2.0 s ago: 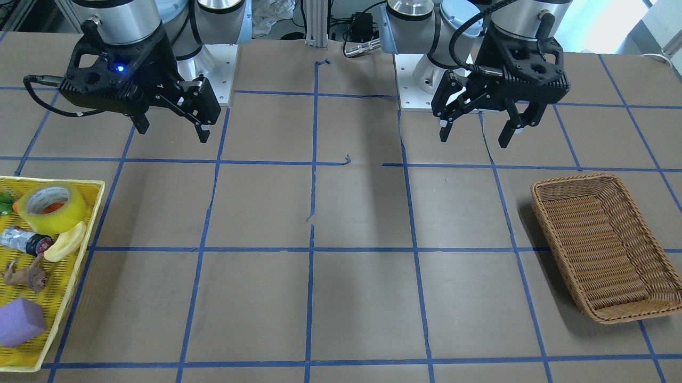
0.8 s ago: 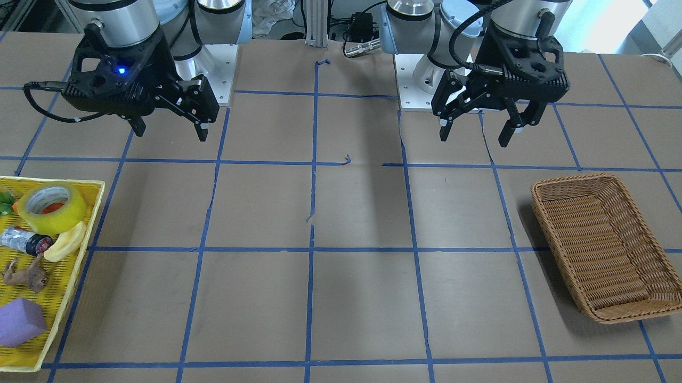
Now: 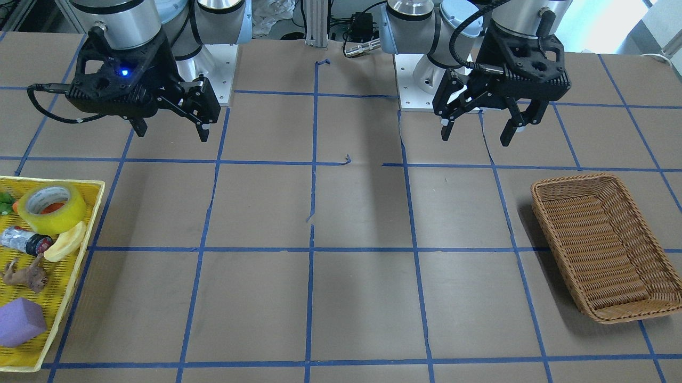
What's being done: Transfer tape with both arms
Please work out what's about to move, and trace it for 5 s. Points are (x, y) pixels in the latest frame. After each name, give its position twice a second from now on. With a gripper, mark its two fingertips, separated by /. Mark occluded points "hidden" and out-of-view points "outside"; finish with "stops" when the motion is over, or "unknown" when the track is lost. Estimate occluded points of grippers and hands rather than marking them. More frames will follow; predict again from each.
robot's right gripper: (204, 138)/(147, 134) (204, 138)/(148, 134) (204, 138)/(148, 134) (203, 138)/(147, 134) (203, 138)/(146, 133) (203, 138)/(146, 133) (199, 141)/(141, 137) (154, 155)/(93, 156) (52, 177)/outside outside (31, 207)/outside

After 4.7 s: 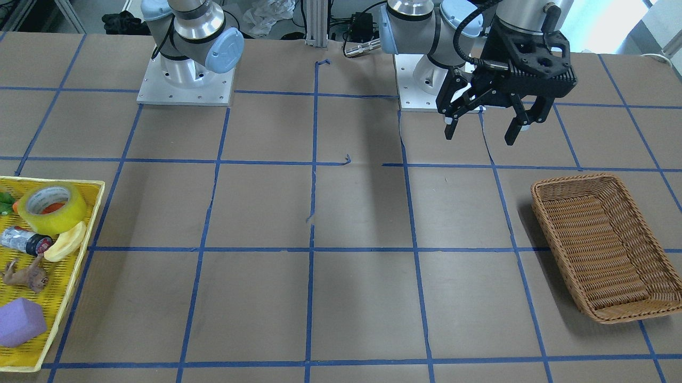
yellow tape roll: (52, 207) (52, 209) (51, 211) (52, 215) (57, 230) (61, 246) (149, 270) (240, 286) (286, 288) (308, 289) (307, 290)
purple block: (20, 321) (20, 322) (19, 324) (17, 325) (14, 327) (10, 330) stops
robot's right gripper: (3, 203)/outside (38, 208)/outside (45, 217)/(12, 224) (34, 222)/(23, 225) (13, 223)/(1, 225) (4, 244)/outside (124, 270)/(111, 271) (233, 298)/(222, 300) (286, 290)/(276, 291) (294, 289)/(276, 291) (288, 277)/(242, 282)

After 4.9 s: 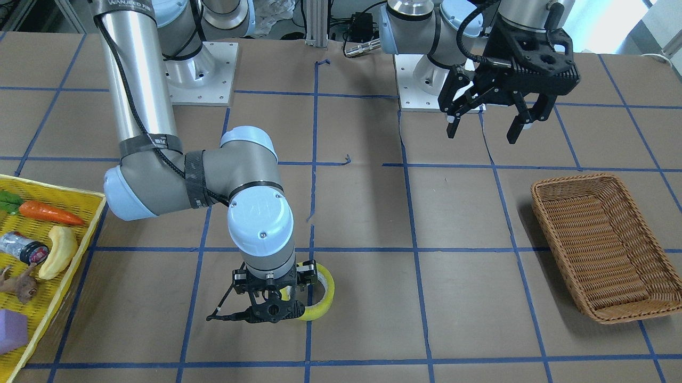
yellow tape roll: (307, 290) (307, 290) (307, 290) (307, 290) (307, 290) (308, 291) (311, 291) (314, 292) (362, 292) (434, 291) (525, 264)
robot's left gripper: (510, 142)/(454, 137) (506, 183)/(452, 179) (446, 254)/(395, 254) (389, 291)/(344, 291) (364, 291)/(322, 289) (358, 294)/(319, 292) (354, 295)/(320, 294) (342, 296)/(332, 295) (361, 295)/(352, 295) (450, 295)/(439, 295) (563, 272)/(552, 270)
robot's right gripper: (292, 280)/(248, 285) (216, 226)/(158, 224) (189, 162)/(131, 156) (183, 157)/(124, 150) (161, 158)/(100, 150) (145, 157)/(83, 150) stops

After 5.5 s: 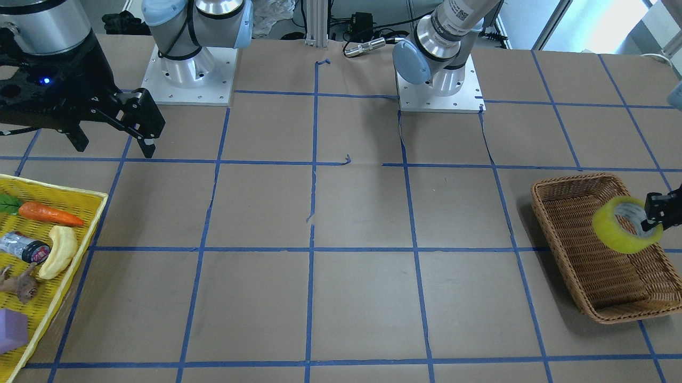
yellow tape roll: (627, 223) (611, 236) (600, 245) (599, 247) stops
robot's left gripper: (652, 231)/(642, 229) (634, 242)/(626, 240) (625, 250)/(613, 248) (660, 252)/(622, 248) (638, 251)/(587, 245) (571, 226)/(520, 226) (516, 180)/(465, 181) (497, 139)/(445, 137) (492, 131)/(439, 127) (494, 125)/(441, 121) (494, 123)/(441, 120)

